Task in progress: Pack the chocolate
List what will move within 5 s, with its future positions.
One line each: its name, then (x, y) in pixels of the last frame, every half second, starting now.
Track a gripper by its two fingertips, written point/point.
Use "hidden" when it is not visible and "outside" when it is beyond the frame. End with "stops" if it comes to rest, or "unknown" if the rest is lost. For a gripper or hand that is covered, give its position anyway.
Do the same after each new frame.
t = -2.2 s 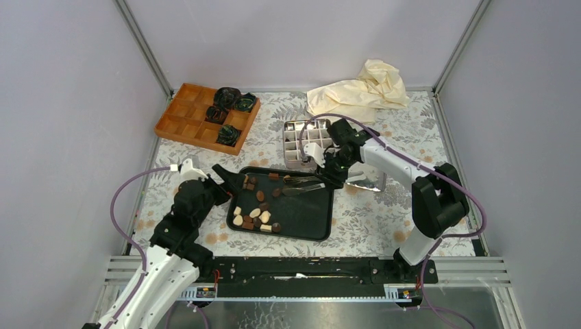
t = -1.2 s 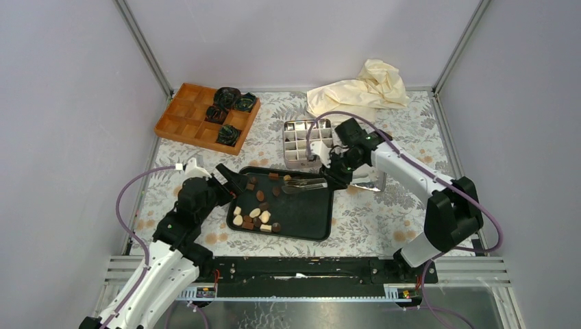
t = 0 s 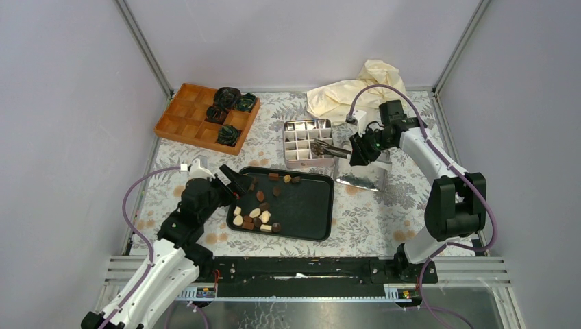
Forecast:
metal tongs: (350, 156) (350, 156) (337, 174) (324, 190) (319, 190) (313, 187) (312, 186) (328, 180) (357, 166) (363, 164) (363, 165)
brown chocolate piece: (276, 192) (276, 192) (276, 192) (276, 192) (276, 192) (276, 192) (276, 192) (290, 177) (319, 150) (328, 147) (328, 149)
robot's right gripper: (350, 164)/(354, 159) (350, 164)/(355, 158) (343, 179)/(345, 171) (331, 202)/(330, 193) (324, 196)/(325, 186) (317, 195)/(318, 186) (315, 192)/(316, 188) (329, 189)/(331, 183) (359, 172)/(363, 168) stops

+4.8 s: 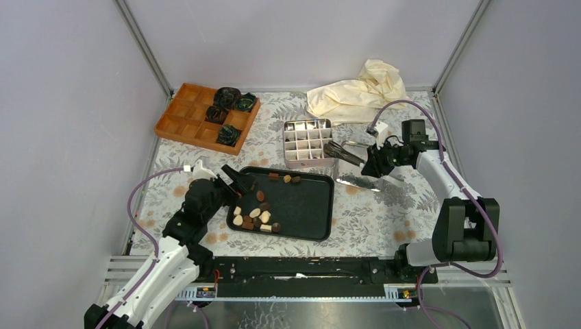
metal tongs: (363, 164) (363, 166) (363, 167) (373, 154) (410, 151) (427, 168) (419, 179) stops
robot's left gripper: (241, 188)/(257, 179) (241, 188)/(257, 178) (241, 188)/(257, 178) (241, 179)/(256, 170) (240, 177)/(252, 166) (230, 187)/(243, 176) (225, 189)/(241, 182) (228, 193)/(244, 187) (227, 179)/(242, 173) (250, 172)/(265, 166) (258, 179)/(273, 171)
robot's right gripper: (362, 173)/(366, 169) (361, 174)/(365, 170) (360, 175)/(367, 169) (368, 164)/(374, 159) (405, 157)/(415, 157) (418, 177)/(430, 178) (413, 184)/(426, 186) (410, 190)/(429, 192) (422, 132)/(449, 128) (375, 186)/(383, 164) (365, 200)/(369, 178)

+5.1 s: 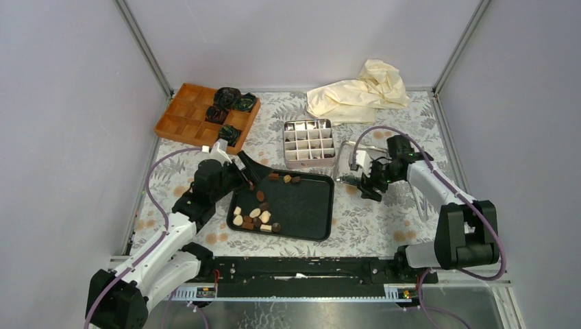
pink bunny tin lid: (361, 166) (361, 166) (361, 164) (352, 173) (341, 184) (337, 186) (332, 188) (324, 186) (318, 178) (324, 170) (326, 161)
robot's left gripper: (259, 179)/(274, 171) (256, 181)/(269, 171) (254, 184)/(266, 174) (261, 175)/(274, 177) (273, 166)/(286, 191) (307, 161)/(311, 190) (319, 189)/(319, 190) (307, 177)/(308, 179) (298, 169)/(299, 169) (304, 164)/(304, 163) (303, 158)/(305, 155)
robot's right gripper: (361, 197)/(365, 179) (358, 192)/(359, 186) (359, 187)/(359, 187) (358, 177)/(358, 177) (346, 191)/(346, 191) (343, 195)/(343, 195) (341, 195)/(341, 195) (354, 166)/(354, 142) (351, 177)/(356, 163) (347, 173)/(348, 170) (343, 163)/(343, 163)

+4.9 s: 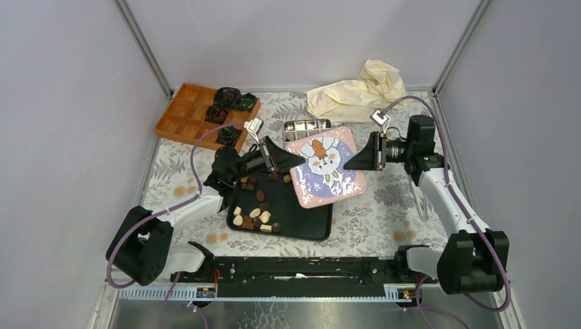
pink bunny tin lid: (326, 167) (323, 141) (304, 133) (302, 133) (305, 135) (310, 134) (307, 135) (302, 136) (303, 138) (306, 139) (309, 139)
robot's left gripper: (306, 161)/(306, 159) (251, 136)/(262, 130) (262, 144)/(274, 135) (273, 149)/(283, 142) (275, 151)/(284, 145) (282, 147)/(290, 142) (282, 147)/(291, 141) (281, 147)/(291, 141) (281, 149)/(290, 143) (283, 145)/(290, 141) (283, 140)/(292, 135)
robot's right gripper: (344, 167)/(344, 167) (342, 139)/(342, 140) (316, 130)/(317, 131) (314, 133)/(315, 134) (317, 133)/(318, 134) (323, 134)/(324, 135) (320, 130)/(321, 132) (312, 130)/(313, 131) (317, 135)/(318, 136) (319, 136)/(323, 139) (321, 135)/(328, 138)

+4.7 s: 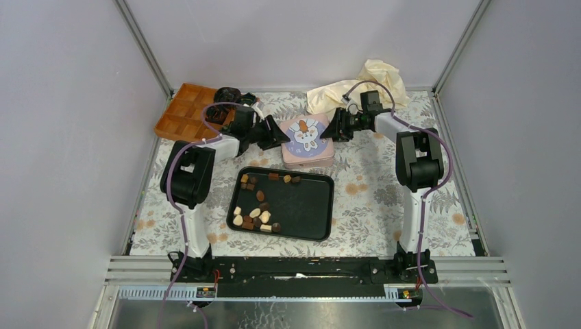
pink bunny tin lid: (307, 138) (310, 139) (314, 140) (318, 140) stops
pink tin box with dividers: (309, 144) (311, 144) (314, 143) (318, 143) stops
robot's left gripper: (283, 143)/(291, 139) (283, 138)/(291, 134) (284, 134)/(291, 130) (284, 139)/(293, 133) (284, 147)/(293, 140) (284, 145)/(289, 140) (285, 150)/(291, 145) (287, 154)/(293, 148) (286, 151)/(296, 143) (291, 142)/(302, 134) (294, 145)/(306, 138)
robot's right gripper: (320, 137)/(325, 140) (322, 135)/(329, 137) (323, 131)/(338, 133) (331, 127)/(344, 129) (339, 128)/(349, 126) (315, 165)/(315, 165) (315, 170)/(315, 170) (312, 160)/(312, 160) (310, 161)/(311, 159) (342, 148)/(343, 147) (342, 158)/(342, 158)

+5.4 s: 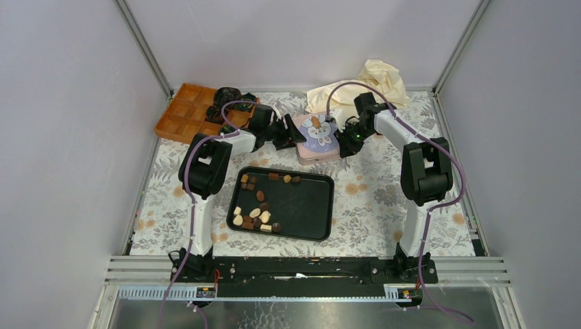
pink bunny tin lid: (320, 135) (322, 135) (341, 143) stops
pink tin box with dividers: (320, 141) (322, 141) (340, 147) stops
robot's left gripper: (296, 144)/(306, 139) (298, 145)/(307, 140) (316, 160)/(328, 153) (287, 133)/(296, 128) (297, 129)/(304, 125) (305, 137)/(312, 134) (305, 152)/(313, 149) (294, 152)/(304, 145) (302, 135)/(314, 128) (310, 145)/(322, 139) (310, 145)/(322, 139)
robot's right gripper: (341, 156)/(342, 155) (342, 136)/(343, 135) (361, 131)/(365, 130) (366, 121)/(366, 121) (379, 157)/(379, 157) (366, 159)/(366, 159) (367, 146)/(367, 146) (378, 151)/(380, 151) (362, 139)/(370, 146) (359, 150)/(363, 153) (360, 142)/(365, 145)

